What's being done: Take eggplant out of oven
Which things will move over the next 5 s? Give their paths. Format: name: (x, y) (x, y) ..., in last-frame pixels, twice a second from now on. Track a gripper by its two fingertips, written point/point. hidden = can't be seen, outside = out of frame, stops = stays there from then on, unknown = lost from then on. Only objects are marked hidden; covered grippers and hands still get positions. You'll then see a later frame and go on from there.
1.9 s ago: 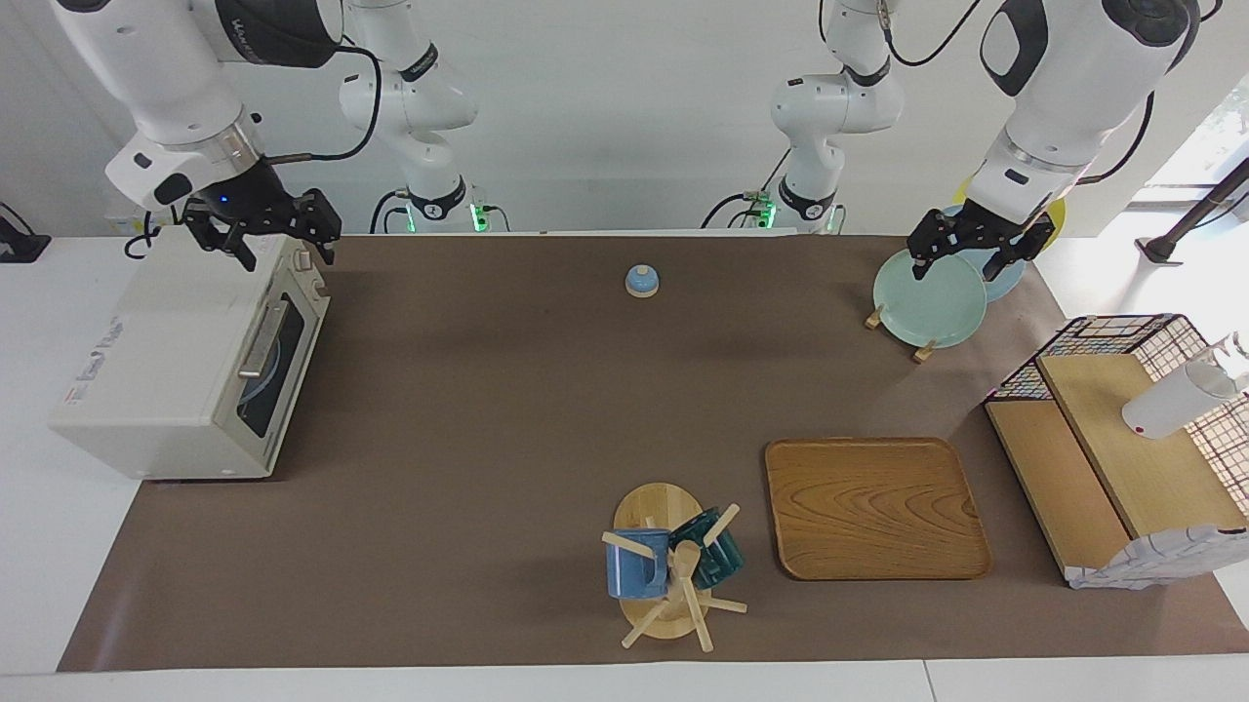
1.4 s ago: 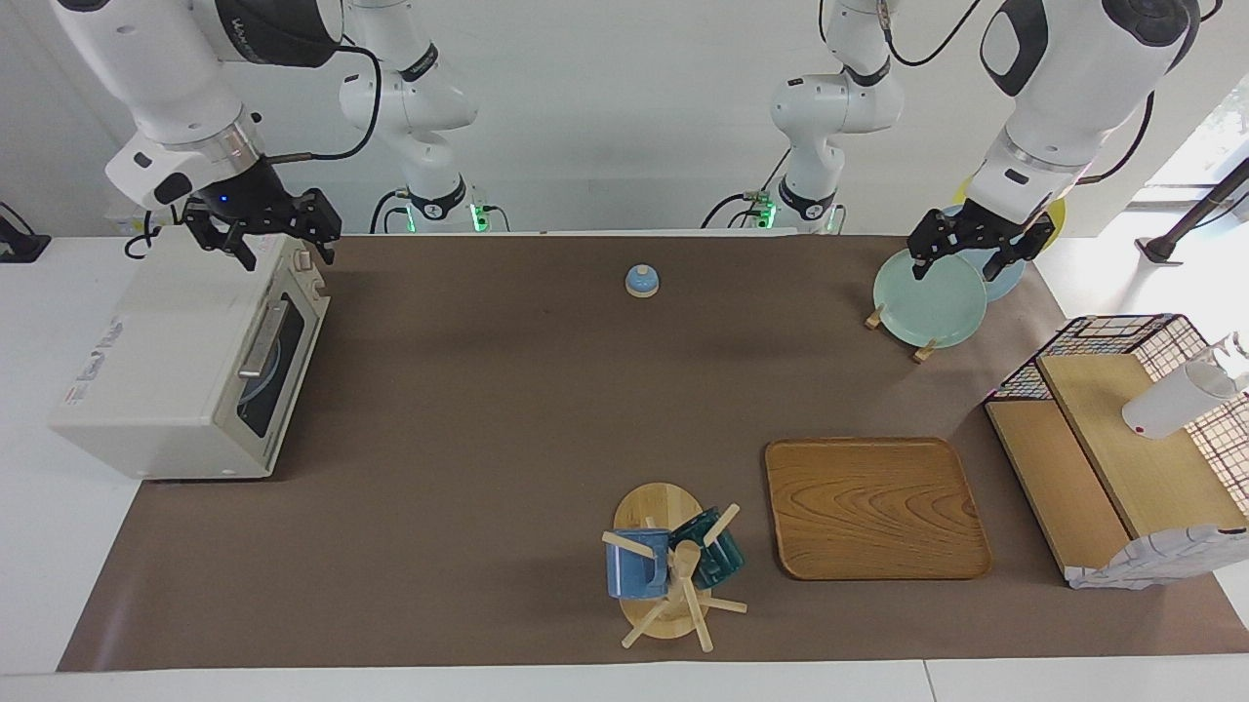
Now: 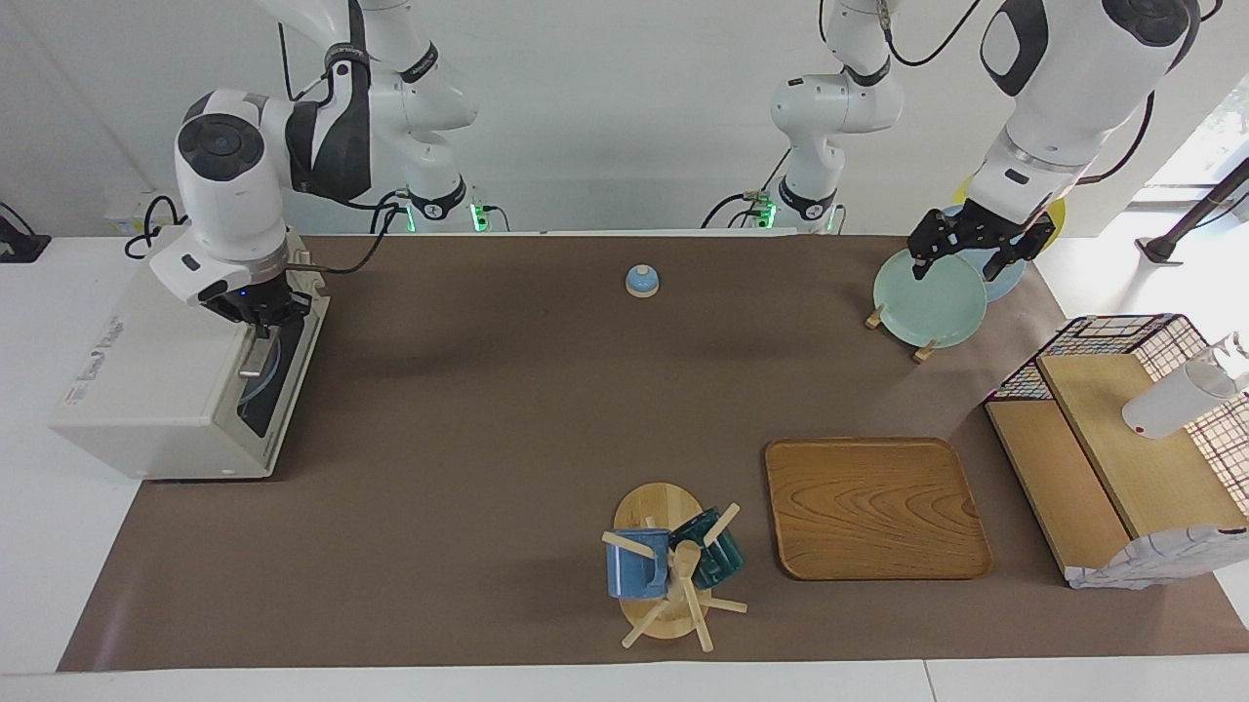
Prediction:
toaster oven door: (275, 367) (275, 367) (275, 367) (309, 377) (338, 390) stops
light blue plate: (246, 365) (246, 365) (246, 365) (254, 365) (274, 365) (283, 367) (283, 367) (283, 367) (285, 370) (294, 373) (412, 351)
dark purple eggplant: hidden hidden hidden (225, 376) (254, 378) (267, 380) (267, 380) (267, 380) (271, 383) (283, 385) (404, 364)
robot's right gripper: (262, 333)/(263, 333) (264, 334)/(265, 334) (298, 342)/(298, 342) (374, 376)/(375, 376) (396, 390)/(396, 390) (408, 378)/(410, 378) (345, 355)/(375, 358) (338, 366)/(366, 366) (325, 370)/(353, 369) (346, 367)/(348, 366) (477, 336)/(478, 336)

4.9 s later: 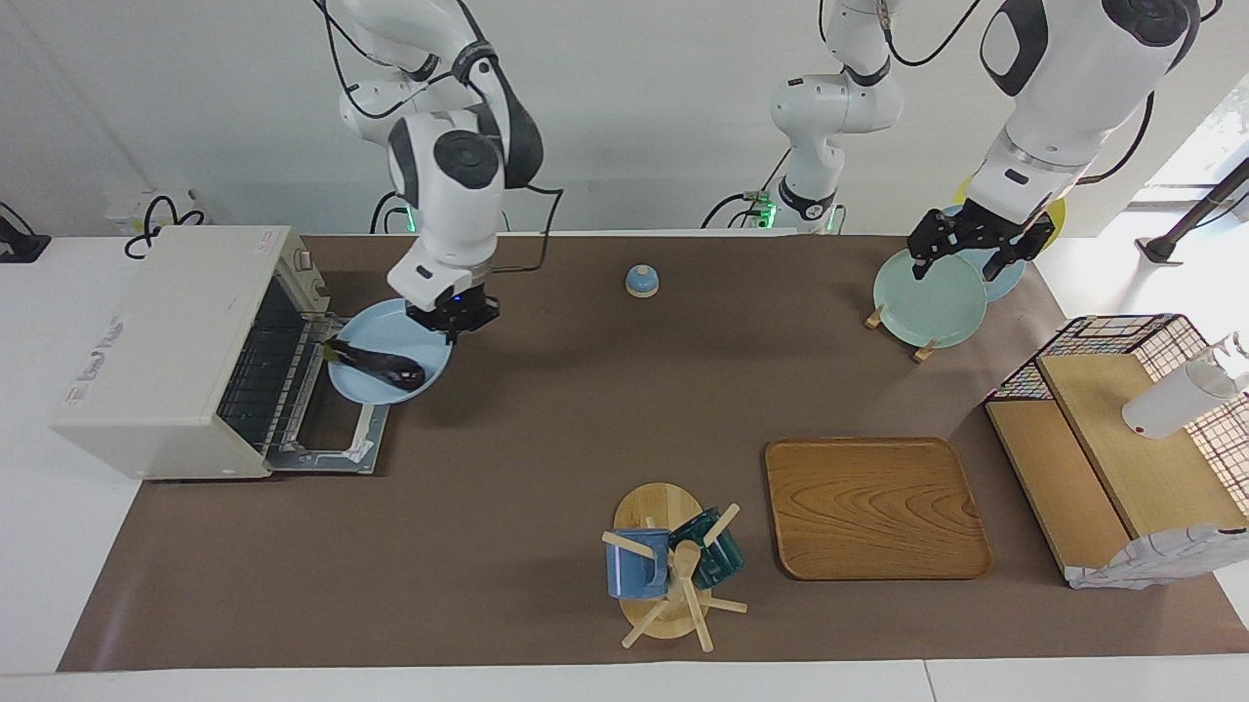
toaster oven door: (341, 394) (341, 394) (341, 394) (341, 394) (341, 394) (341, 394) (341, 394) (341, 394) (322, 384) (302, 373) (281, 369)
light blue plate: (388, 351) (564, 347) (630, 355) (646, 367) stops
dark purple eggplant: (381, 365) (556, 357) (621, 363) (640, 373) (636, 376) (636, 376) (636, 376) (636, 376) (639, 375) (642, 374) (703, 378)
robot's left gripper: (921, 271)/(987, 271) (928, 271)/(993, 270) (929, 271)/(994, 270) (929, 271)/(995, 270) (927, 275)/(989, 268) (801, 314)/(847, 292) (680, 380)/(716, 352) (630, 400)/(663, 371) (628, 396)/(657, 370) (634, 387)/(647, 375) (705, 391)/(722, 382)
robot's right gripper: (452, 341)/(453, 341) (617, 343)/(619, 344) (687, 356)/(688, 356) (695, 370)/(712, 373) (561, 349)/(562, 349) (445, 379)/(446, 379) (413, 391)/(413, 391) (405, 397)/(405, 397) (391, 392)/(392, 392) (339, 357)/(340, 357) (285, 340)/(286, 340)

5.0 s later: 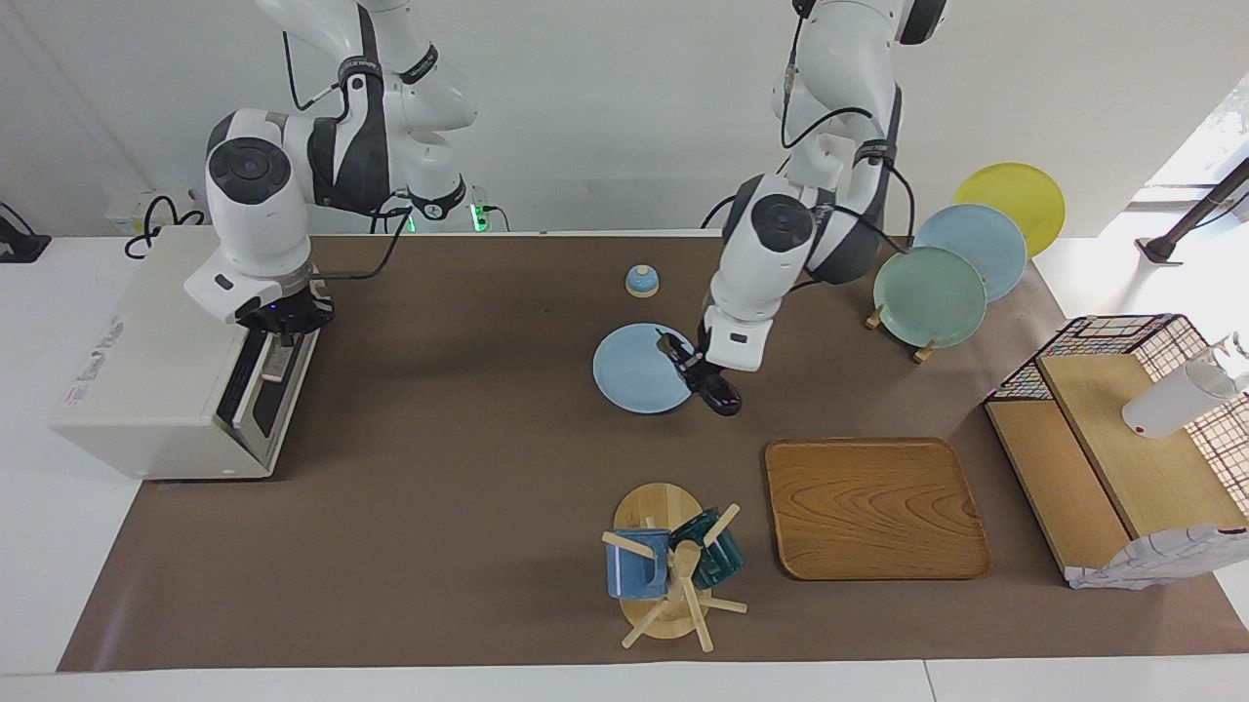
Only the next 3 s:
dark purple eggplant: (703, 378) (851, 433) (878, 482) (873, 494) stops
robot's left gripper: (705, 391)/(722, 382) (842, 433)/(863, 429) (870, 493)/(892, 493) (860, 492)/(896, 493) (906, 434)/(967, 432) (944, 307)/(1009, 303) (917, 256)/(978, 250)
robot's right gripper: (285, 340)/(286, 340) (288, 295)/(288, 295) (299, 289)/(331, 288) (273, 273)/(343, 271) (277, 281)/(348, 277) (275, 269)/(347, 265) (268, 266)/(340, 263)

